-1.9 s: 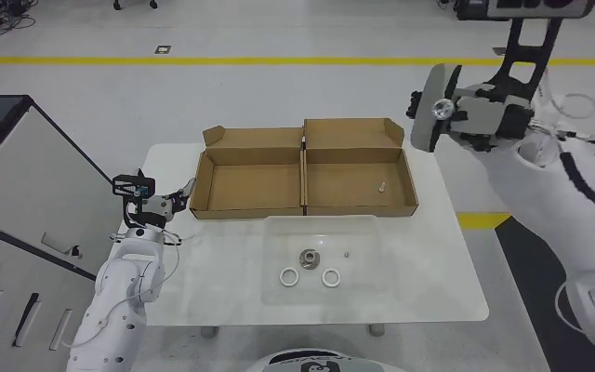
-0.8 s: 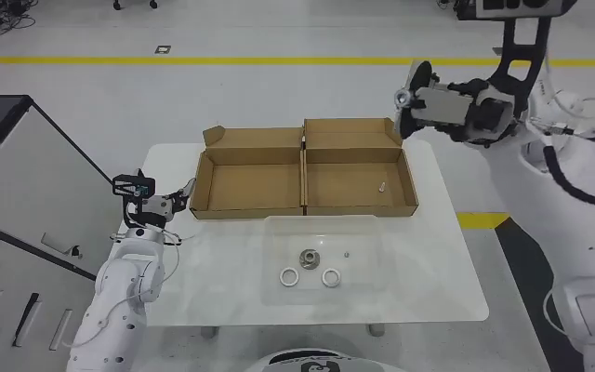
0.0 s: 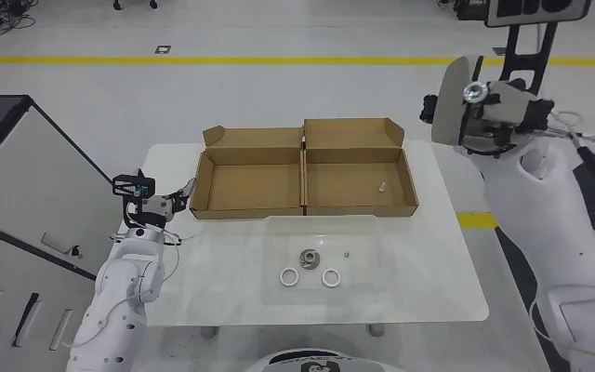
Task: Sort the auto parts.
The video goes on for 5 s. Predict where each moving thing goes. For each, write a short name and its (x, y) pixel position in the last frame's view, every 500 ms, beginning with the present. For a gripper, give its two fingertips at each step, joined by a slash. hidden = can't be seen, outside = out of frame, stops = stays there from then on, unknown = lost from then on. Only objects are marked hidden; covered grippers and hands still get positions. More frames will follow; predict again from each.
small silver bolt: (475, 92) (487, 95) (487, 95) (407, 110) (387, 126) (383, 144) (379, 161) (375, 178) (370, 182) (370, 182) hidden
robot's right gripper: (455, 101)/(453, 101) (465, 104)/(463, 104) (465, 104)/(463, 104) (394, 109)/(393, 109) (372, 144)/(372, 144) (383, 165)/(383, 165) (381, 165)/(382, 164) (378, 179)/(378, 178) (374, 181)/(375, 181) (376, 182)/(376, 182) (376, 189)/(376, 189)

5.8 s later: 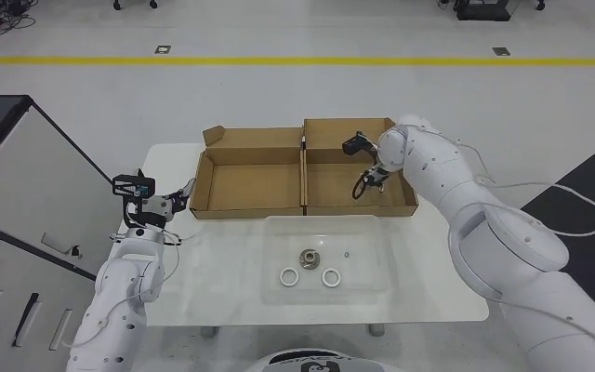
robot's right gripper: (364, 188)/(376, 180) (353, 177)/(369, 161) (339, 200)/(361, 160) (338, 207)/(359, 165) (330, 242)/(338, 188) (349, 266)/(351, 213) (346, 271)/(346, 225) (345, 270)/(348, 234) (349, 267)/(351, 243) stops

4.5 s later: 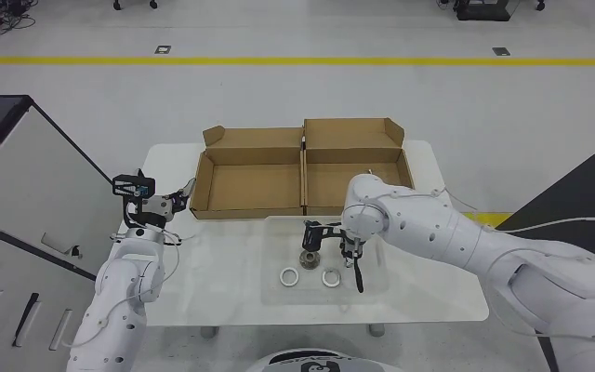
small silver bolt: hidden hidden hidden (345, 255) hidden hidden (326, 219) (333, 199) (354, 178) (383, 165) (413, 151)
robot's right gripper: (350, 266)/(352, 245) (350, 264)/(352, 246) (348, 262)/(351, 240) (347, 256)/(349, 246) (340, 248)/(340, 247) (334, 247)/(334, 246) (327, 220)/(327, 220) (338, 193)/(338, 193) (344, 176)/(344, 176) (385, 159)/(384, 158) (406, 161)/(405, 160)

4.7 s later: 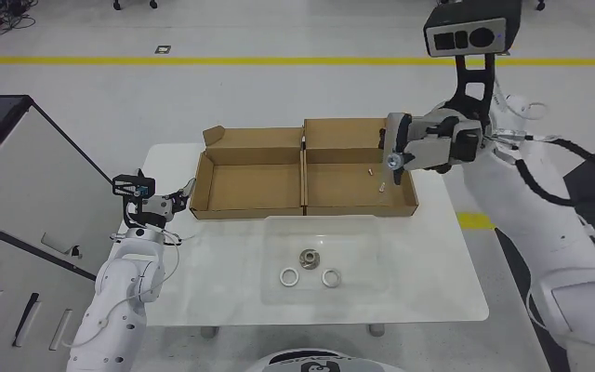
small silver bolt: (394, 161) (425, 144) (400, 138) (448, 117) (517, 93) (469, 110) (446, 116) (439, 116) (427, 117) (406, 118) (386, 118)
robot's right gripper: (385, 159)/(383, 159) (442, 149)/(440, 149) (369, 138)/(368, 138) (424, 128)/(422, 128) (484, 99)/(482, 99) (403, 124)/(401, 124) (433, 124)/(431, 123) (431, 125)/(429, 125) (407, 100)/(405, 100) (412, 88)/(412, 88) (380, 98)/(380, 98)

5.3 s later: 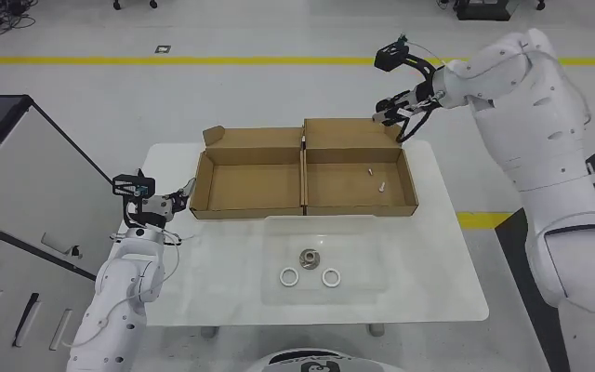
small silver bolt: (374, 119) (370, 130) (367, 139) hidden hidden hidden hidden (373, 185) stops
robot's right gripper: (378, 119)/(378, 119) (372, 136)/(372, 136) (372, 145)/(373, 145) (370, 164)/(371, 164) (369, 177)/(369, 177) (366, 186)/(370, 184) (356, 180)/(373, 174) (327, 159)/(362, 143) (322, 153)/(345, 133) (339, 171)/(353, 148) (381, 185)/(384, 161)

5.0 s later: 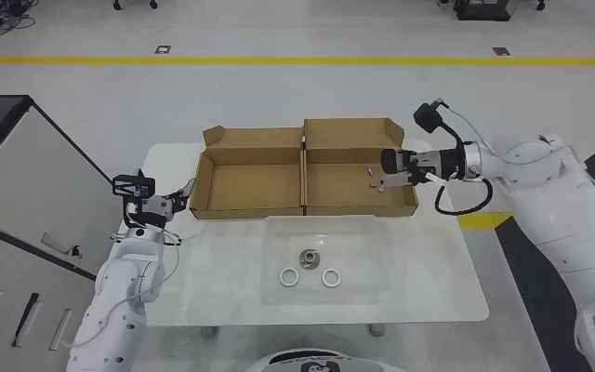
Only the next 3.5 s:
robot's left gripper: (137, 173)/(196, 181) (137, 173)/(196, 181) (137, 173)/(196, 181) (137, 173)/(196, 181) (136, 167)/(197, 178) (212, 163)/(258, 210) (270, 191)/(297, 249) (294, 198)/(320, 254)
robot's right gripper: (381, 185)/(384, 161) (392, 189)/(389, 163) (392, 189)/(389, 163) (409, 185)/(396, 164) (417, 184)/(399, 164) stops

